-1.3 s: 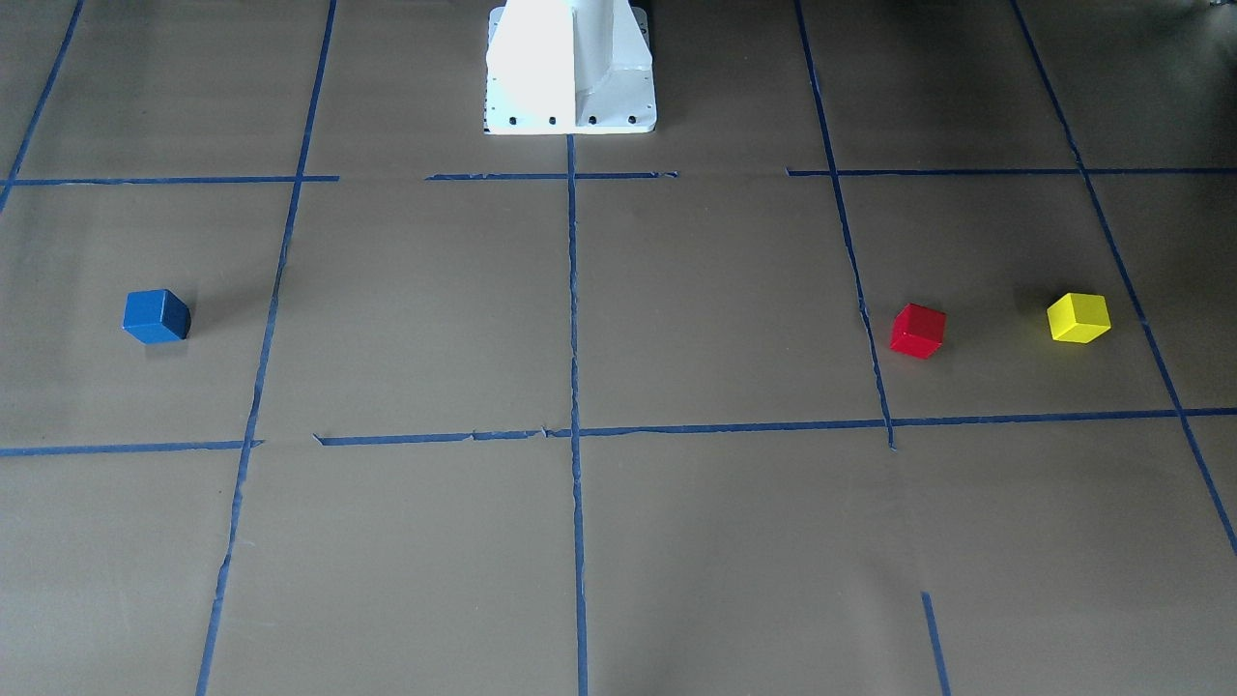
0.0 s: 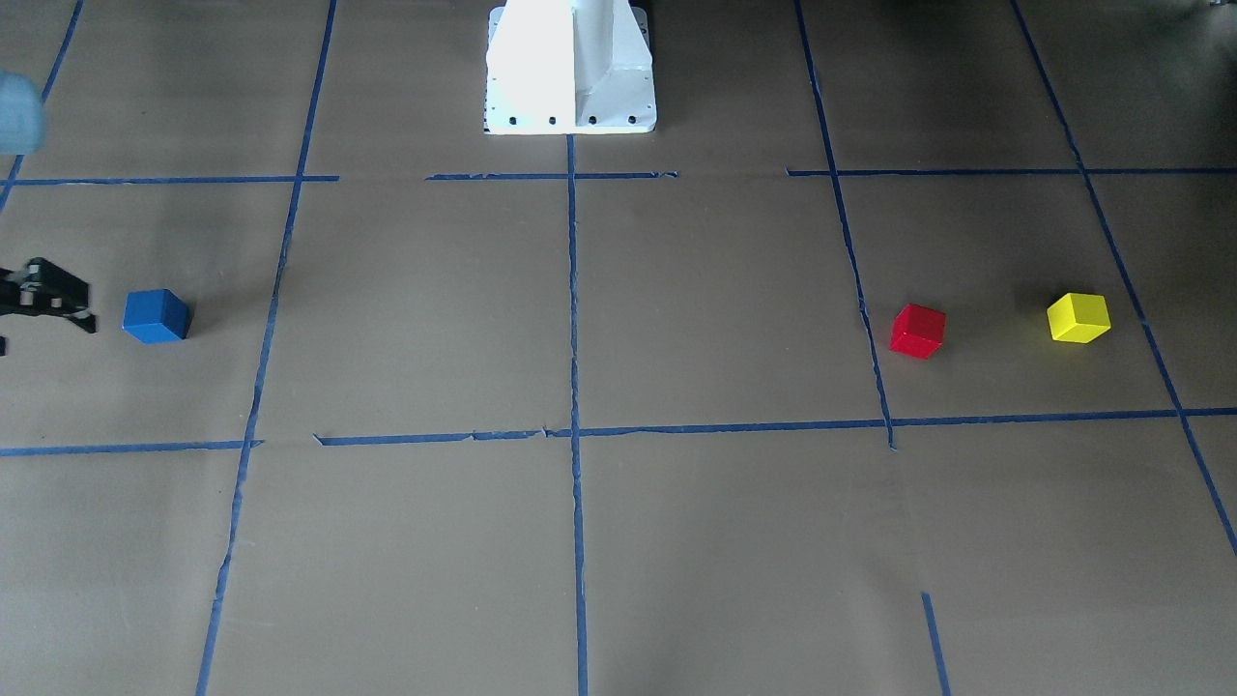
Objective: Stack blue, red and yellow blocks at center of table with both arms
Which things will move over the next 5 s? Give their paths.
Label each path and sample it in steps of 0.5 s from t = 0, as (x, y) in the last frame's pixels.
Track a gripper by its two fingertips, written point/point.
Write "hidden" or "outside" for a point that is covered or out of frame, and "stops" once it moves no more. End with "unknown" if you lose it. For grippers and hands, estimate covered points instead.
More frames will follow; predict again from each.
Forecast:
blue block: (157, 315) (157, 315) (157, 315) (157, 315) (164, 315) (340, 332) (460, 336) (510, 331) (559, 325) (575, 323) (574, 323)
robot's right gripper: (95, 343)/(8, 365) (155, 324)/(77, 340) (172, 317)/(99, 332) (172, 325)/(119, 336) (199, 325)/(156, 335) (373, 337)/(329, 346) (559, 339)/(517, 340) (598, 328)/(558, 330) (596, 328)/(556, 330) (609, 325)/(542, 329) (574, 373)/(497, 381)

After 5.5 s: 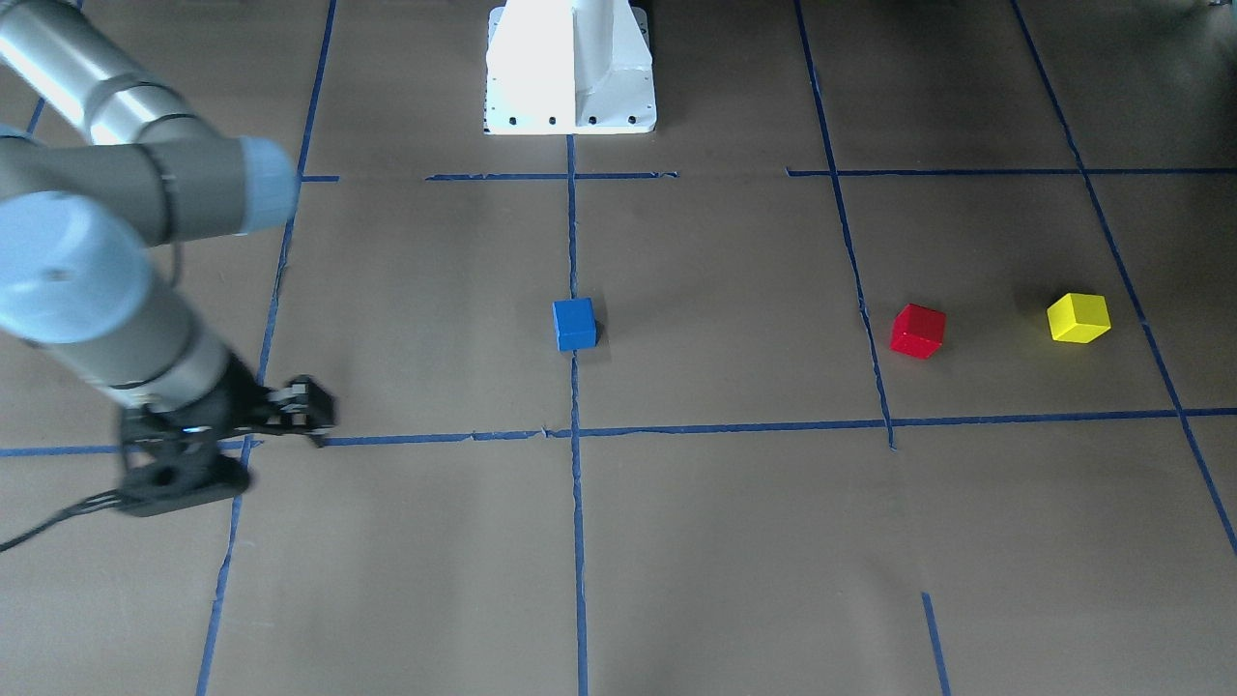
red block: (918, 331) (918, 331) (918, 331) (918, 331) (918, 331) (918, 331) (918, 331) (916, 330) (879, 327) (779, 324) (679, 320)
robot's left gripper: outside outside outside (1191, 276)/(1114, 253) (1028, 308)/(958, 290) (978, 325)/(912, 310) (950, 337)/(886, 323) (938, 350)/(880, 336) (920, 340)/(883, 331) (859, 332)/(819, 327) (687, 332)/(645, 333)
robot's right gripper: (327, 455)/(232, 478) outside outside outside stops

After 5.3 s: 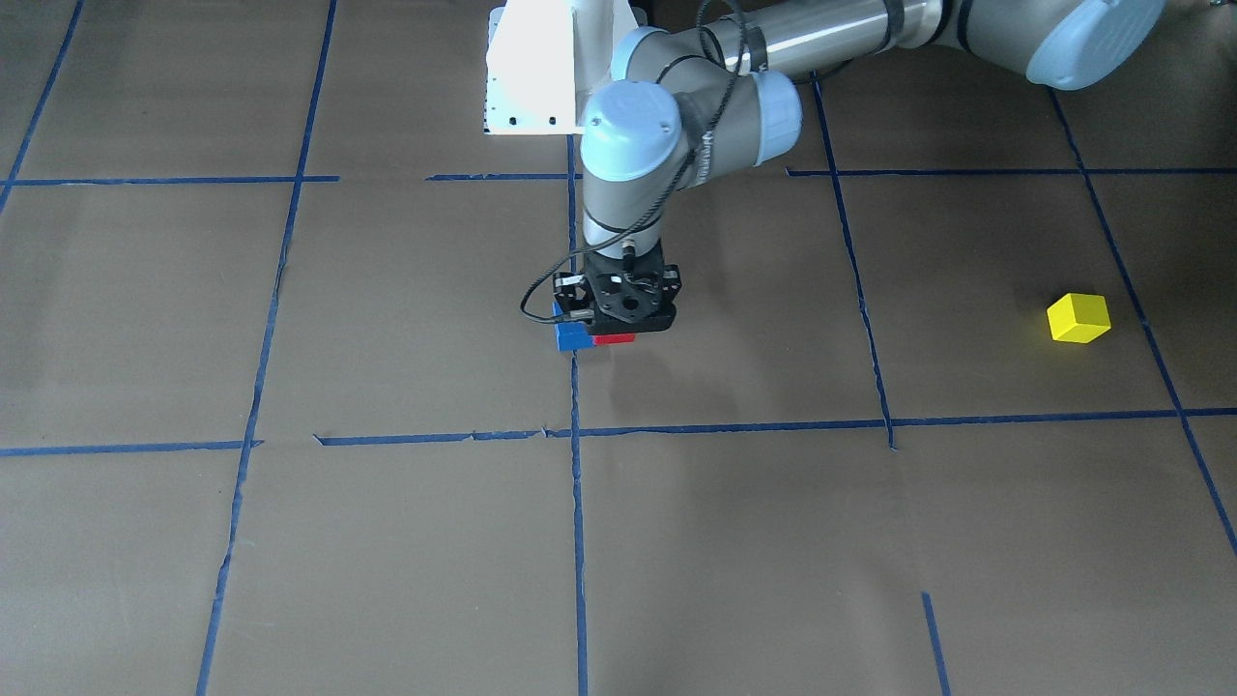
red block: (613, 317) (594, 309) (576, 302) stops
robot's left gripper: (619, 330)/(578, 334) (599, 320)/(559, 324) (594, 317)/(553, 322) (595, 318)/(554, 324) (591, 316)/(551, 321) (599, 312)/(536, 317) (654, 308)/(577, 311) (903, 304)/(823, 293) (1124, 273)/(1049, 257) (1152, 283)/(1087, 273) (1143, 301)/(1083, 295)

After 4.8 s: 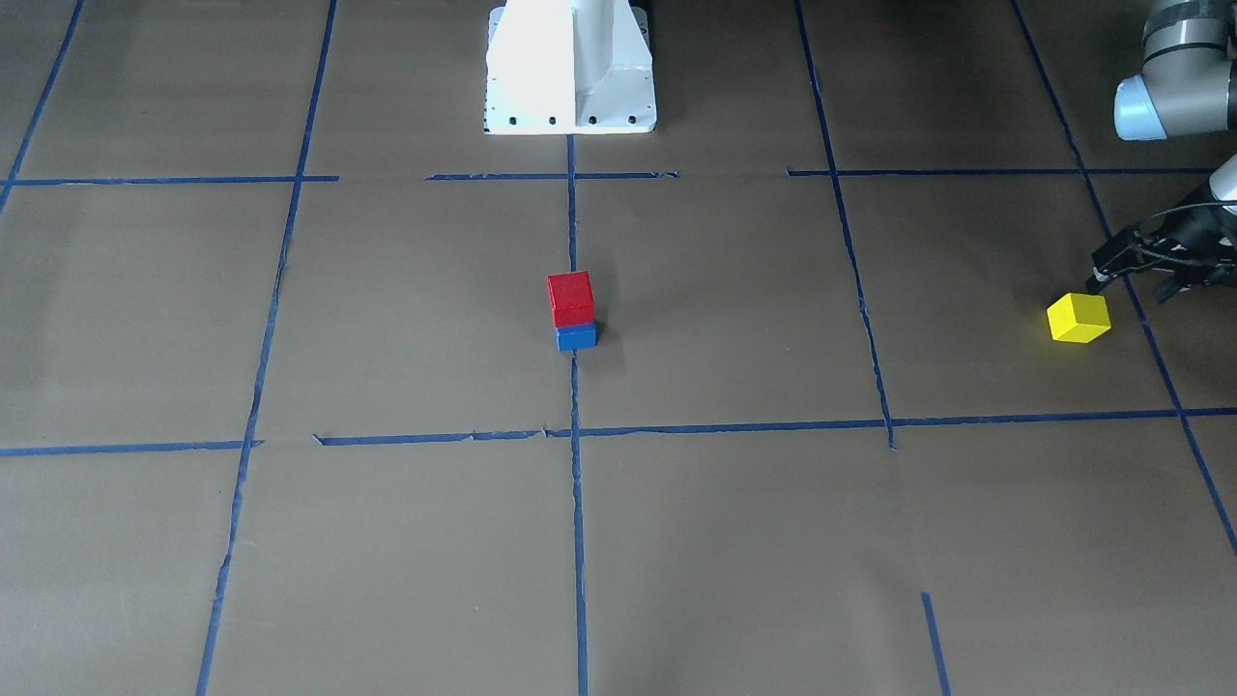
yellow block: (1079, 317) (1079, 317) (1079, 317) (1059, 329) (1039, 340) (999, 349) (880, 335) (727, 308) (574, 282) stops
robot's left gripper: (1151, 298)/(1090, 291) (1122, 305)/(1063, 299) (1108, 311)/(1049, 306) (1079, 316)/(1044, 312) (1059, 332)/(1023, 327) (978, 349)/(936, 343) (778, 309)/(732, 306) (634, 278)/(589, 278) (592, 279)/(548, 280) (586, 273)/(543, 278) (584, 272)/(541, 280)

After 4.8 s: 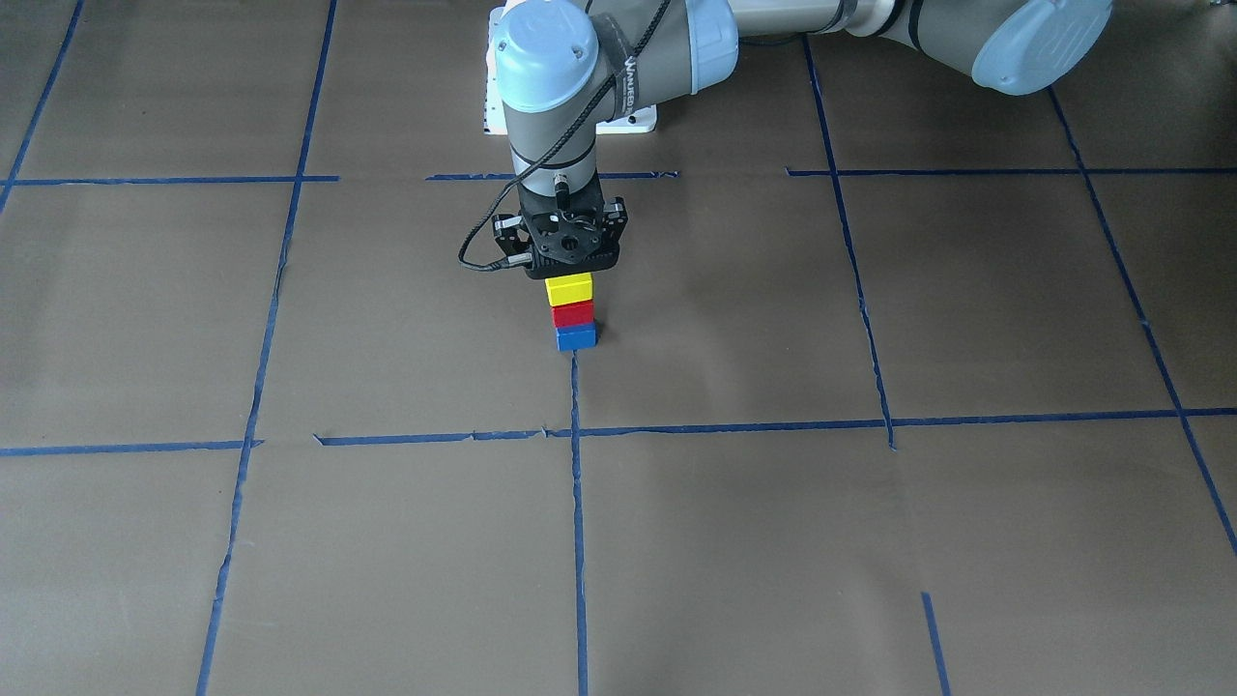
robot's left gripper: (584, 271)/(541, 279) (584, 274)/(541, 281) (585, 275)/(542, 281) (588, 274)/(539, 281) (601, 270)/(525, 277) (720, 262)/(639, 260) (1024, 289)/(937, 272) outside/(1212, 250) outside stops

